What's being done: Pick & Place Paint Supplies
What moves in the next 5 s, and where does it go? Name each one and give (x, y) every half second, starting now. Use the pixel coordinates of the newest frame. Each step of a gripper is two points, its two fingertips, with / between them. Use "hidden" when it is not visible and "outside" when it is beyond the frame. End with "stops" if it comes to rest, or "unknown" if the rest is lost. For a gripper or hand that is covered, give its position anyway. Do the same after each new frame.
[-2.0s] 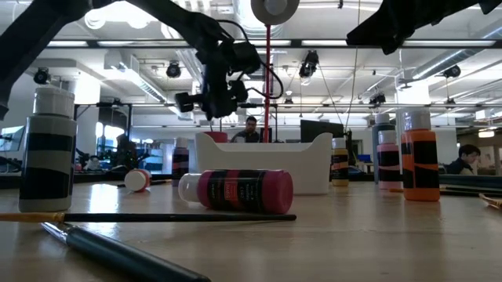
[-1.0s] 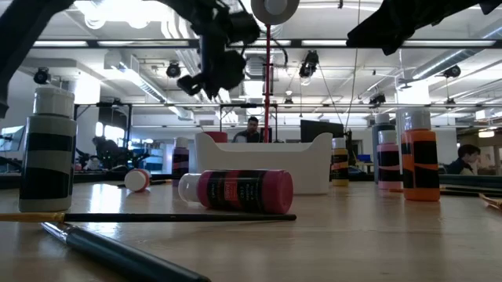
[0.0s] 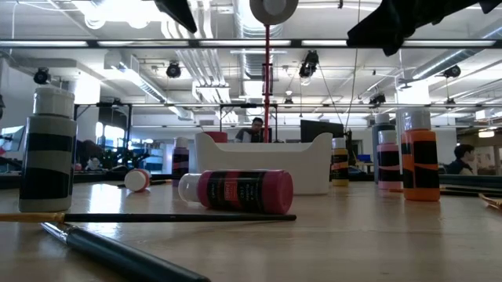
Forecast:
gray paint bottle: (49, 152) (49, 152) (49, 152) (49, 152) (49, 152) (49, 152) (49, 152) (52, 153) (57, 153) (63, 153) (64, 154)
robot's left gripper: (192, 32)/(192, 31) (186, 37)/(186, 34) (167, 14)/(166, 7) outside outside outside (43, 37)/(39, 16) (7, 128)/outside (26, 135)/(17, 118) outside outside
robot's right gripper: (348, 37)/(347, 44) (347, 25)/(346, 34) (347, 24)/(346, 31) (347, 24)/(346, 31) (348, 24)/(346, 33) (350, 29)/(348, 38) stops

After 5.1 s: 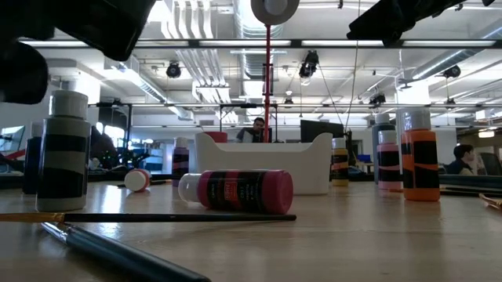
black paintbrush with gold ferrule: (147, 217) (147, 217) (147, 217) (142, 215) (130, 211) (102, 41) (143, 4) (177, 5) (171, 48) (185, 74) (197, 104)
gray paint bottle: (64, 154) (68, 154) (81, 154) stops
robot's left gripper: outside (12, 173)/(7, 166) (9, 206)/(1, 206) (14, 205)/(8, 205) outside (13, 22)/(13, 21) (123, 14)/(123, 13) (168, 5)/(168, 5) (152, 42)/(152, 42) (176, 59)/(176, 59) (182, 84)/(182, 84)

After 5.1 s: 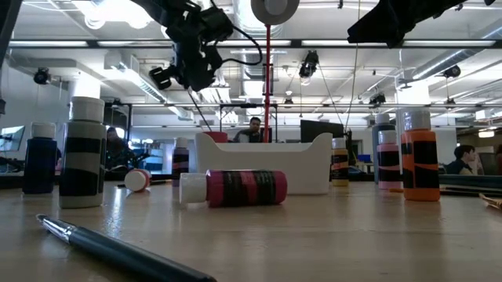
black paintbrush with gold ferrule: (199, 110) (199, 125) hidden hidden hidden hidden hidden hidden hidden hidden hidden
robot's left gripper: (184, 86)/(184, 86) (189, 103)/(189, 103) (194, 112)/(193, 112) (200, 107)/(195, 109) (199, 66)/(199, 68) (190, 53)/(192, 50) (189, 32)/(189, 26) (189, 14)/(188, 6) (183, 11)/(181, 4) (174, 11)/(172, 7) (174, 6)/(172, 2)
robot's right gripper: (349, 35)/(348, 42) (349, 37)/(349, 44) (350, 44)/(349, 50) (350, 46)/(350, 53) (350, 47)/(350, 52) (345, 36)/(345, 40) (341, 30)/(341, 31) (338, 32)/(338, 32) (343, 14)/(343, 14) (353, 17)/(353, 17) (342, 22)/(342, 22)

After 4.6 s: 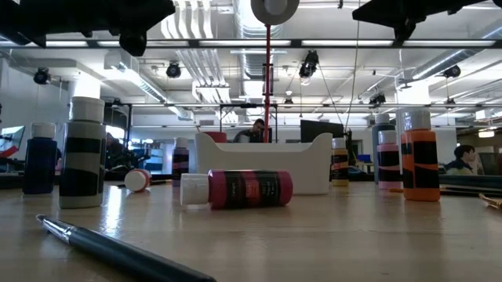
robot's right gripper: (352, 18)/(352, 18) (339, 28)/(339, 28) (354, 51)/(356, 52) (362, 67)/(370, 68) (366, 81)/(380, 83) (365, 107)/(380, 108) (375, 113)/(394, 114) (370, 125)/(385, 125) (374, 122)/(386, 122) stops

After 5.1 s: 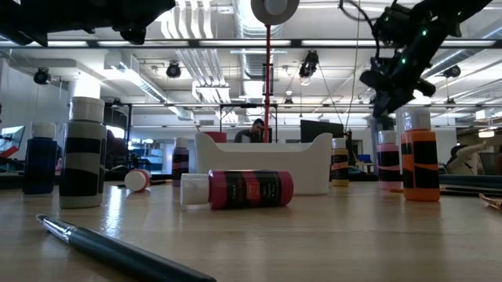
large black paint bottle: (383, 143) (343, 67) (319, 68) (303, 86) (294, 117) (293, 136) (294, 140) stops
robot's right gripper: (374, 114)/(381, 114) (345, 34)/(348, 38) (320, 20)/(321, 27) (303, 48)/(304, 53) (289, 79)/(291, 83) (287, 99)/(289, 101) (288, 104)/(290, 106) (291, 100)/(297, 103) (331, 71)/(334, 76) (398, 87)/(401, 91) (408, 118)/(414, 119)

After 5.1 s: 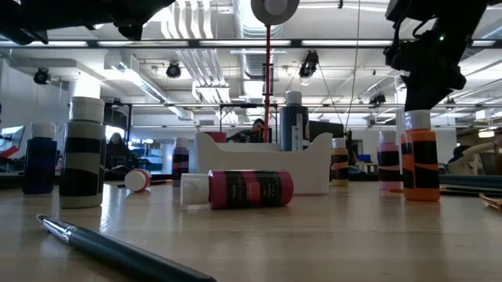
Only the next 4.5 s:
light pink paint bottle: (389, 161) (389, 161) (389, 161) (389, 161) (389, 161) (389, 161) (389, 161) (382, 145) (344, 81) (316, 76)
robot's right gripper: (406, 120)/(412, 121) (401, 135)/(411, 132) (395, 109)/(400, 113) (383, 113)/(388, 117) (377, 131)/(385, 132) (382, 140)/(388, 140) (384, 141)/(387, 141) (378, 129)/(381, 130) (346, 57)/(347, 63) (322, 55)/(323, 62)

